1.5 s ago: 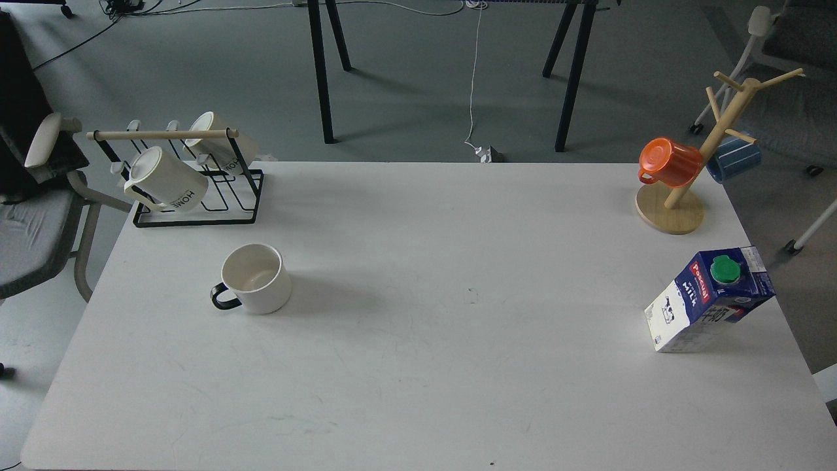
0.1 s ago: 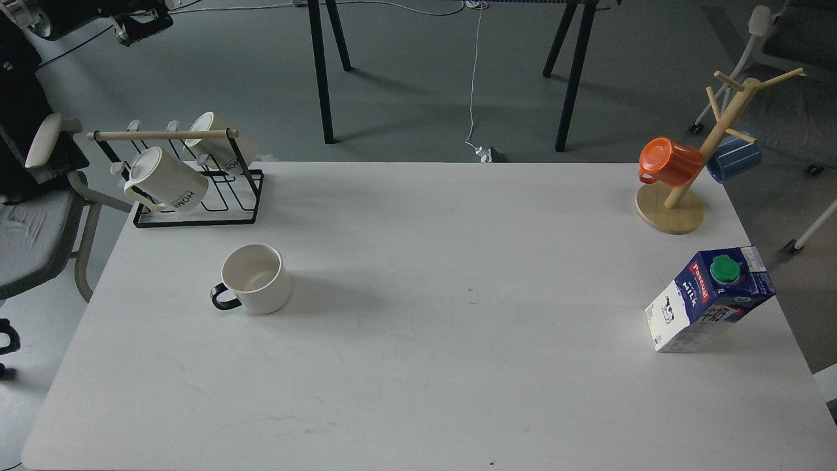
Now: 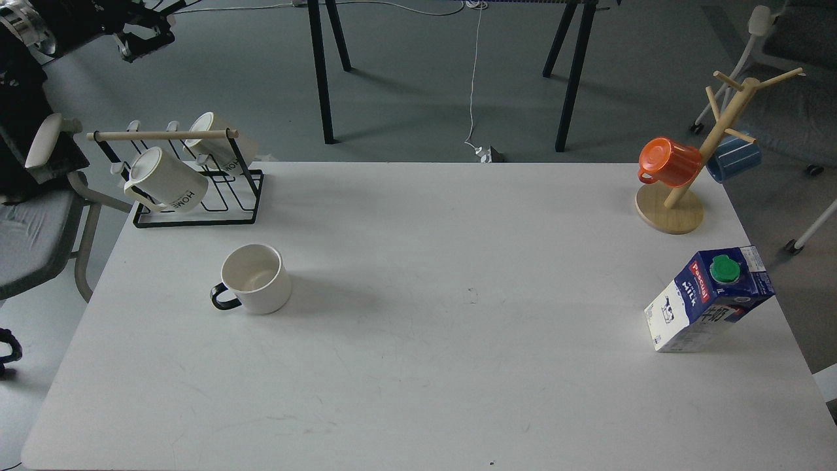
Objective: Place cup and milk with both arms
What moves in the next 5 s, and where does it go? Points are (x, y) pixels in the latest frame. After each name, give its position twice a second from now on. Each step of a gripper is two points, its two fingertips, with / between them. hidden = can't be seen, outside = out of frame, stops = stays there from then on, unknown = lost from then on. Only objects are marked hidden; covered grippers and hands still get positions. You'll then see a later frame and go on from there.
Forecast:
left gripper: (184, 3)/(161, 0) (177, 18)/(128, 0) (170, 33)/(95, 0) (155, 48)/(72, 1) (151, 58)/(78, 5) (146, 67)/(83, 7) (143, 52)/(61, 0) (154, 51)/(69, 0) outside outside outside
right gripper: outside outside outside outside outside (817, 92)/(836, 81) (814, 80)/(836, 70) (822, 49)/(836, 45) (823, 37)/(836, 35) (815, 50)/(836, 46) (815, 50)/(836, 46)

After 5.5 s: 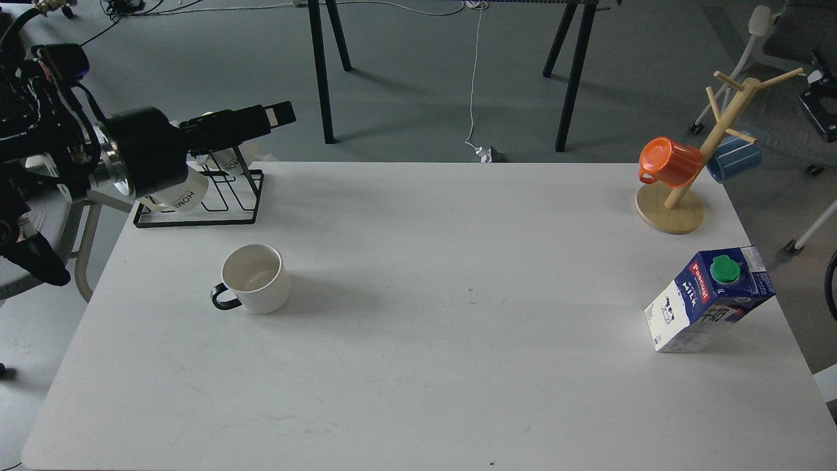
left gripper: (293, 113)/(286, 111) outside outside outside outside outside outside (328, 177)/(293, 143) (294, 262)/(262, 222) (292, 299)/(263, 259) (296, 296)/(268, 260)
right gripper: (815, 51)/(836, 46) (811, 54)/(836, 46) (807, 56)/(836, 47) (802, 57)/(836, 47) (796, 61)/(836, 48) (793, 63)/(836, 50) (793, 63)/(836, 50) (794, 70)/(836, 54) (793, 74)/(836, 59) (793, 79)/(836, 63) (794, 83)/(836, 66)

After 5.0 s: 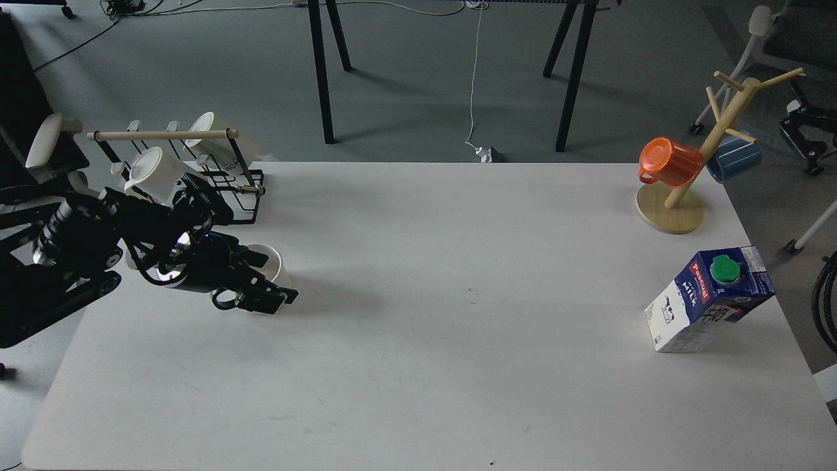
white mug with black handle: (255, 279) (255, 279) (255, 279) (255, 279) (256, 277) (306, 274) (384, 293) (418, 309) (425, 317) (424, 319) (433, 329)
left gripper: (297, 296)/(268, 259) (291, 301)/(262, 266) (293, 302)/(266, 269) (286, 297)/(270, 275) (280, 289)/(267, 279) (326, 293)/(311, 283) (400, 315)/(386, 305) (434, 331)/(421, 320) (441, 339)/(426, 327) (438, 339)/(424, 323) (439, 343)/(435, 326)
right gripper: (794, 82)/(836, 65) (795, 84)/(836, 68) (796, 86)/(836, 70) (798, 86)/(836, 71) (799, 86)/(836, 71) (805, 82)/(836, 70) (826, 87)/(836, 80) (821, 94)/(836, 84) (810, 102)/(836, 89) stops

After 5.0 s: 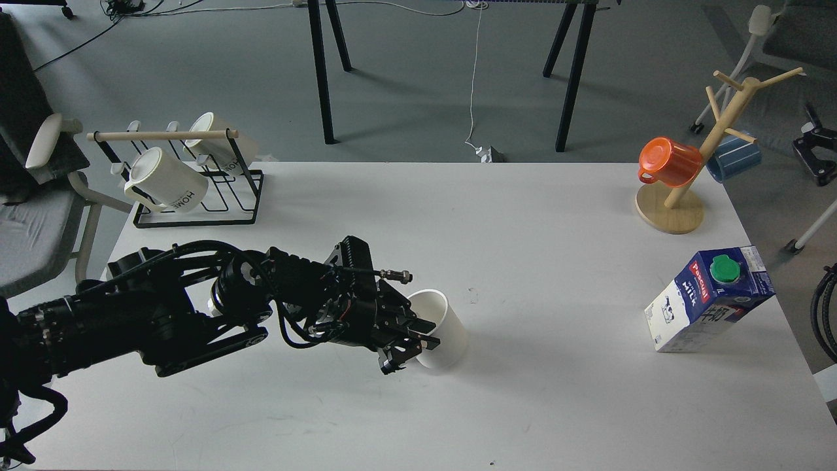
white mug with black handle: (433, 330) (434, 340) (451, 343) stops
left gripper: (439, 343)/(435, 326) (443, 348)/(432, 304) (439, 330)/(428, 287) (396, 69)/(388, 69) outside outside (38, 10)/(5, 13) (68, 28)/(0, 37) (76, 38)/(0, 42) (79, 47)/(0, 43) (82, 51)/(0, 39)
right gripper: (808, 101)/(836, 88) (803, 103)/(836, 89) (803, 106)/(836, 90) (805, 96)/(836, 84) (824, 42)/(836, 42) outside (829, 272)/(836, 272) (783, 374)/(799, 380) (711, 351)/(771, 335) (701, 346)/(761, 331) (687, 335)/(746, 322)

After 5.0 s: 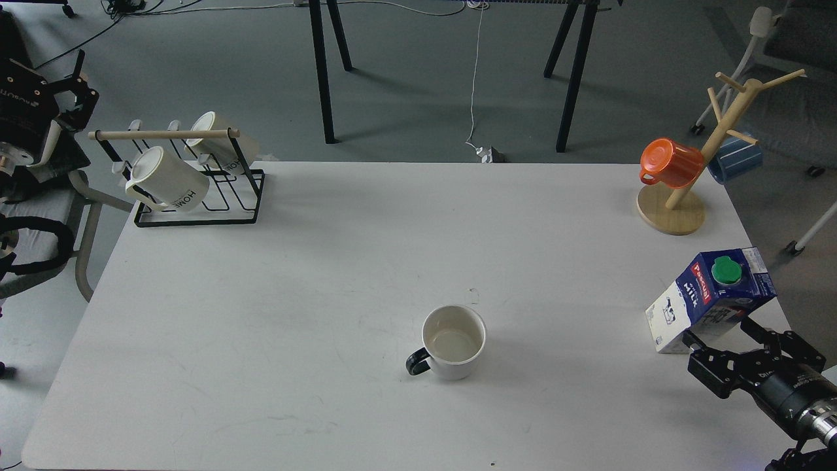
blue and white milk carton: (706, 300) (706, 300) (702, 298) (666, 289) (587, 275) (554, 285) (541, 296) (531, 305) stops
left gripper: (82, 51)/(0, 39) (87, 57)/(3, 33) (88, 61)/(4, 33) (93, 68)/(8, 32) (105, 74)/(22, 23) stops
right gripper: (687, 335)/(745, 322) (688, 319)/(750, 312) (675, 313)/(740, 313) (653, 303)/(701, 303) (578, 291)/(623, 285) (546, 302)/(591, 293) (534, 316)/(578, 304) (522, 326)/(565, 314) (515, 327)/(566, 314) (509, 341)/(571, 317) (514, 347)/(570, 317)

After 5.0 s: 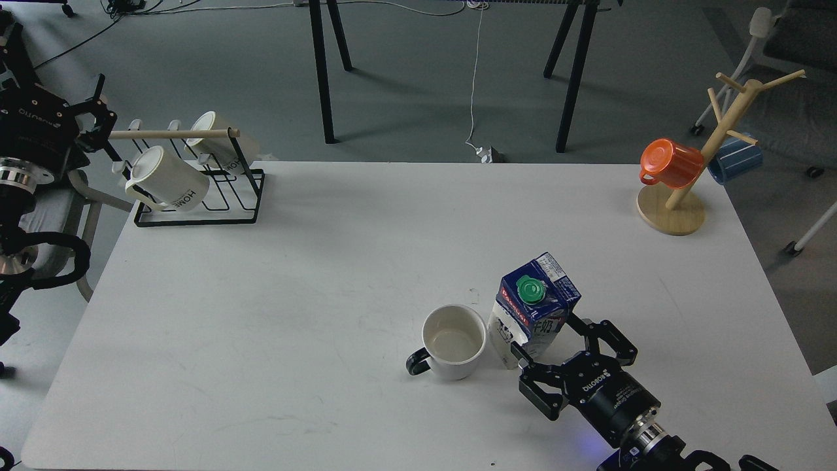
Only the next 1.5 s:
left gripper: (103, 75)/(20, 25) (104, 81)/(24, 29) (104, 89)/(31, 34) (105, 97)/(38, 39)
right gripper: (514, 347)/(570, 317) (584, 284)/(642, 259) (678, 198)/(738, 179) (772, 112)/(833, 100)

